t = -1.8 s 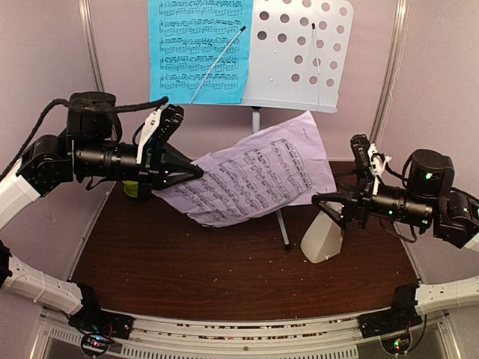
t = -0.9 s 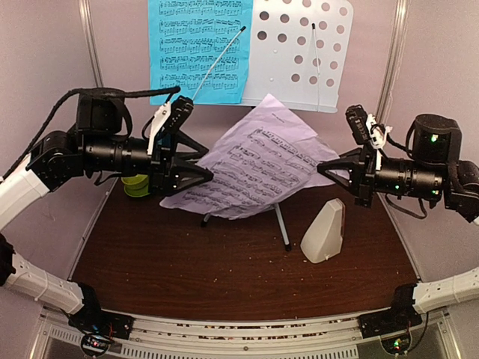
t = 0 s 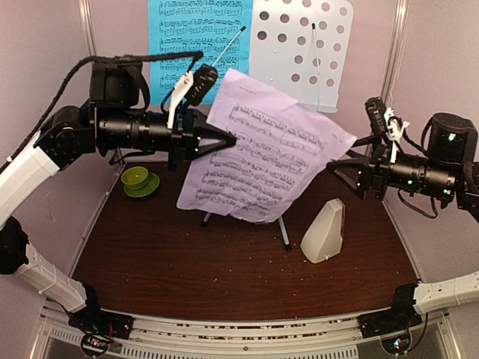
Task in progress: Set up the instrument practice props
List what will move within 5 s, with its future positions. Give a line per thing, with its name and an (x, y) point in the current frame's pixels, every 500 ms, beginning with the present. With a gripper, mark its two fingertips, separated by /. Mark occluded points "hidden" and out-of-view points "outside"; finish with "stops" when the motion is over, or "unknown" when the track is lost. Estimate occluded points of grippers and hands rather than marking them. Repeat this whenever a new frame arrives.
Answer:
lilac sheet music page: (259, 150) (268, 52) (257, 33) (260, 28) (258, 26) (256, 23) (264, 28) (266, 35) (274, 38) (282, 41) (290, 41)
robot's left gripper: (235, 140)/(235, 140) (231, 30)/(231, 30) (228, 6)/(228, 6) (230, 2)/(230, 2) (229, 2)/(229, 2) outside (237, 3)/(237, 3) (236, 9)/(236, 9) (242, 5)/(242, 5) (267, 22)/(267, 22) (264, 17)/(271, 24)
robot's right gripper: (327, 166)/(341, 148) (337, 105)/(360, 103) (334, 68)/(357, 71) (314, 53)/(331, 55) (309, 54)/(315, 55) (312, 53)/(312, 53) (311, 54)/(311, 54) (315, 55)/(315, 55) (315, 55)/(315, 55) (312, 56)/(312, 56) (308, 60)/(308, 60)

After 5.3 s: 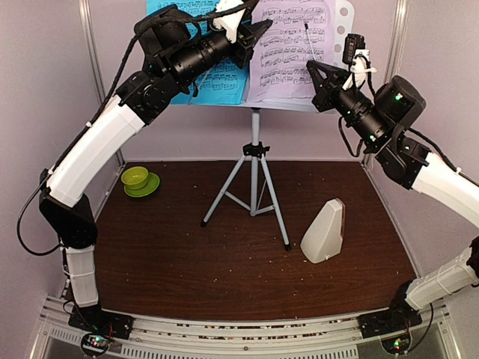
lilac sheet music page: (292, 41) (295, 40) (296, 40) (296, 40) (296, 40) (299, 44) (299, 46) (302, 45) stops
robot's left gripper: (264, 17)/(271, 23) (262, 21)/(270, 29) (263, 25)/(272, 33) (263, 25)/(272, 32) (261, 22)/(269, 30) (260, 22)/(269, 30) (259, 22)/(269, 30) (262, 20)/(268, 25) (263, 19)/(277, 30) (242, 4)/(275, 30) (232, 2)/(267, 30)
robot's right gripper: (309, 63)/(309, 63) (312, 60)/(318, 59) (316, 53)/(330, 53) (307, 55)/(318, 55) (309, 54)/(310, 54) (310, 56)/(311, 56) (310, 54)/(310, 54) (308, 54)/(308, 54) (308, 54)/(308, 54) (304, 54)/(310, 54) (294, 54)/(317, 53)

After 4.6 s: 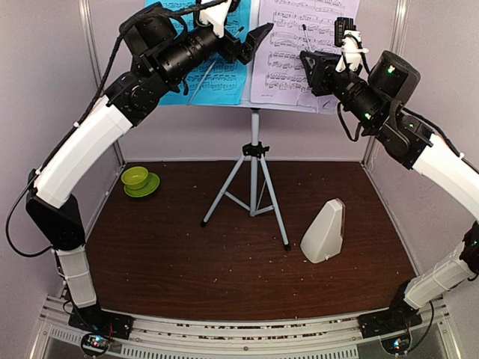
white metronome: (324, 233) (324, 233) (324, 233) (324, 233) (324, 233) (324, 233) (324, 233) (324, 233) (325, 234) (312, 246) (287, 256)
robot's left gripper: (238, 1)/(272, 27) (224, 3)/(260, 31) (167, 26)/(204, 41) (143, 100)/(176, 107) (153, 152)/(183, 159) (164, 170)/(193, 180) (162, 172)/(191, 181) (161, 172)/(189, 181) (164, 175)/(192, 185) (166, 176)/(194, 186) (168, 188)/(194, 198)
robot's right gripper: (301, 54)/(313, 54) (293, 54)/(322, 52) (321, 53)/(353, 54) (346, 102)/(376, 104) (335, 167)/(365, 165) (324, 199)/(354, 195) (320, 203)/(349, 201) (320, 210)/(345, 206) (328, 217)/(342, 214) (318, 227)/(333, 225) (289, 235)/(305, 230)

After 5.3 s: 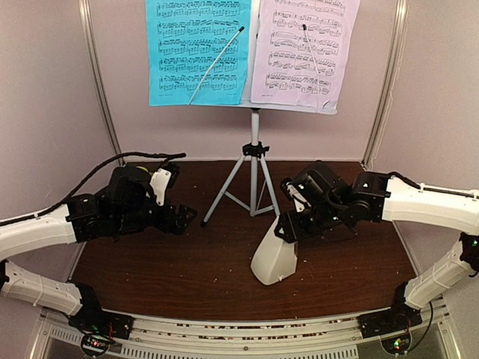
white metronome: (275, 253) (272, 255) (272, 255) (267, 244) (264, 235) stops
robot's left gripper: (171, 202)/(196, 213) (195, 235)/(219, 254) (245, 266)/(266, 292) (244, 255)/(269, 277) (218, 227)/(243, 238) (232, 246)/(251, 262) (237, 253)/(257, 269) (243, 248)/(264, 264) (247, 249)/(266, 264) (248, 251)/(263, 262) (240, 250)/(260, 264)
robot's right gripper: (276, 232)/(292, 228) (260, 225)/(289, 218) (281, 199)/(308, 195) (292, 197)/(318, 194) (290, 202)/(314, 195) (272, 211)/(297, 203) (257, 202)/(281, 196) (254, 204)/(274, 200) (256, 208)/(272, 204) stops

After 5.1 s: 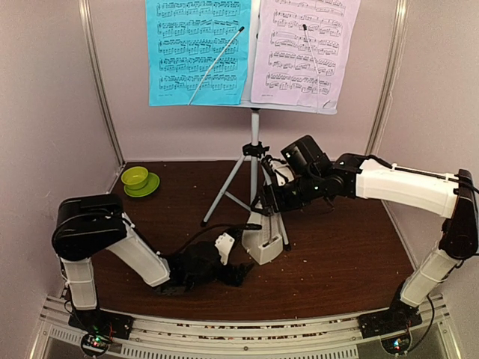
white metronome: (263, 233) (263, 233) (263, 233) (260, 233) (257, 234) (258, 234) (258, 234) (257, 235) (240, 238) (231, 240) (232, 240)
robot's left gripper: (231, 248)/(253, 264) (218, 241)/(241, 256) (210, 233)/(233, 246) (204, 232)/(228, 244) (199, 235)/(224, 248) (194, 230)/(219, 242) (196, 230)/(221, 243) (193, 229)/(220, 242) (206, 218)/(234, 232) (214, 216)/(245, 230) (221, 223)/(246, 238)
robot's right gripper: (252, 208)/(272, 205) (276, 199)/(293, 200) (287, 226)/(289, 226) (281, 235)/(281, 235) (270, 249)/(270, 249) (271, 246)/(272, 246) (280, 236)/(280, 236) (275, 241)/(275, 241) (252, 254)/(252, 254) (247, 247)/(249, 247) (257, 238)/(263, 238)

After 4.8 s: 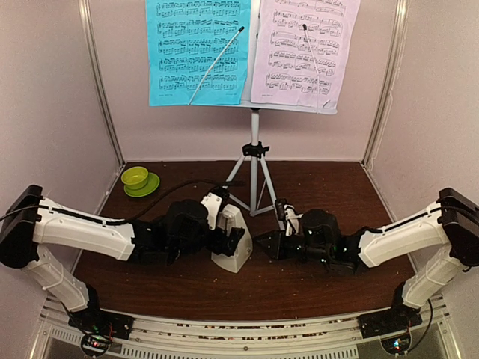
white metronome: (231, 240) (234, 239) (228, 234) (224, 229) (227, 227) (227, 225) (227, 225) (228, 225) (229, 226) (232, 231) (239, 240)
robot's left gripper: (216, 216)/(243, 231) (227, 222)/(250, 235) (220, 220)/(239, 230) (221, 205)/(243, 218) (220, 203)/(242, 217) (221, 203)/(242, 217) (220, 203)/(242, 217) (218, 203)/(239, 218) (218, 205)/(239, 221) (226, 214)/(244, 229) (239, 223)/(255, 238)
robot's right gripper: (255, 239)/(258, 239) (263, 240)/(270, 240) (263, 239)/(274, 238) (250, 244)/(260, 242) (244, 243)/(254, 242) (242, 241)/(249, 240) (244, 239)/(244, 239) (244, 236)/(244, 236) (246, 237)/(246, 237) (258, 225)/(270, 227) (287, 213)/(311, 214)

